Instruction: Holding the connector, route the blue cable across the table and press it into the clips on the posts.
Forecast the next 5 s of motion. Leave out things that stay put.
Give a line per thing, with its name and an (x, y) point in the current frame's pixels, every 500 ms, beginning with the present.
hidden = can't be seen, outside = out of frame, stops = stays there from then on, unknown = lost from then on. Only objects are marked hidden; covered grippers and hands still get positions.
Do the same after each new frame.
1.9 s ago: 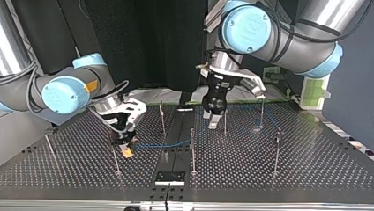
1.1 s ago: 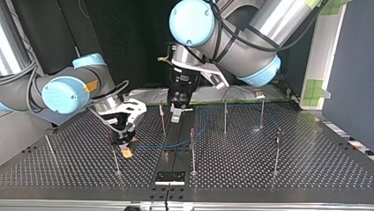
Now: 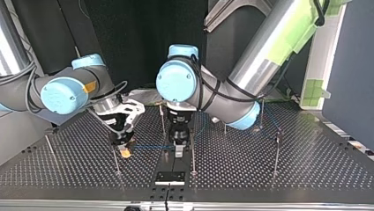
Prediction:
blue cable with connector: (219, 122) (218, 122) (218, 122) (218, 121) (217, 119) (216, 117) (216, 115) (215, 113) (214, 111) stops
robot's left gripper: (178, 150) (176, 152) (176, 154) (177, 151) (173, 133) (177, 122) (180, 117) (182, 105) (181, 93) (176, 103) (176, 112)
robot's right gripper: (130, 148) (130, 148) (130, 148) (131, 148) (134, 144) (138, 132) (139, 117) (139, 102) (138, 94) (135, 98) (132, 100)

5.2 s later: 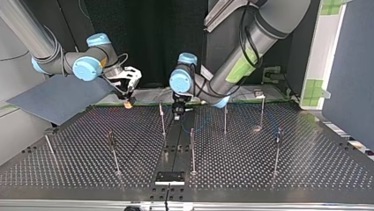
robot's left gripper: (177, 119) (180, 123) (181, 117) (171, 109) (156, 95) (144, 100) (143, 97) (145, 102) (142, 104) (146, 101) (143, 108)
robot's right gripper: (131, 102) (122, 108) (120, 112) (119, 114) (119, 114) (115, 115) (113, 115) stops

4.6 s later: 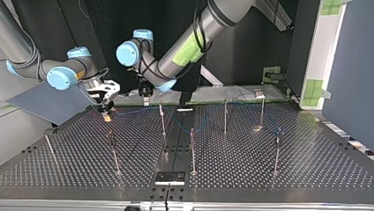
blue cable with connector: (205, 114) (205, 114) (205, 114) (205, 115) (204, 115) (201, 115) (198, 117) (195, 118) (194, 119) (193, 121) (193, 122)
robot's left gripper: (146, 102) (143, 110) (145, 109) (138, 115) (142, 115) (140, 118) (135, 122) (125, 132) (124, 135) (132, 149) (134, 150)
robot's right gripper: (111, 115) (112, 115) (112, 115) (112, 115) (111, 116) (101, 124) (90, 128) (84, 133) (83, 135) (83, 136) (80, 139)

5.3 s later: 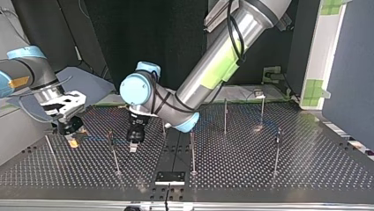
robot's left gripper: (133, 149) (133, 144) (130, 139) (124, 118) (131, 108) (146, 110) (162, 99) (178, 87) (187, 79) (196, 72) (204, 63)

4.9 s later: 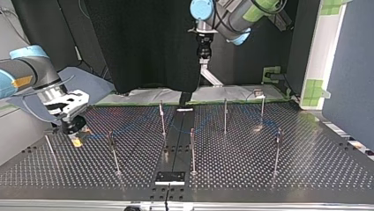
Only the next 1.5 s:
robot's left gripper: (203, 65) (209, 56) stops

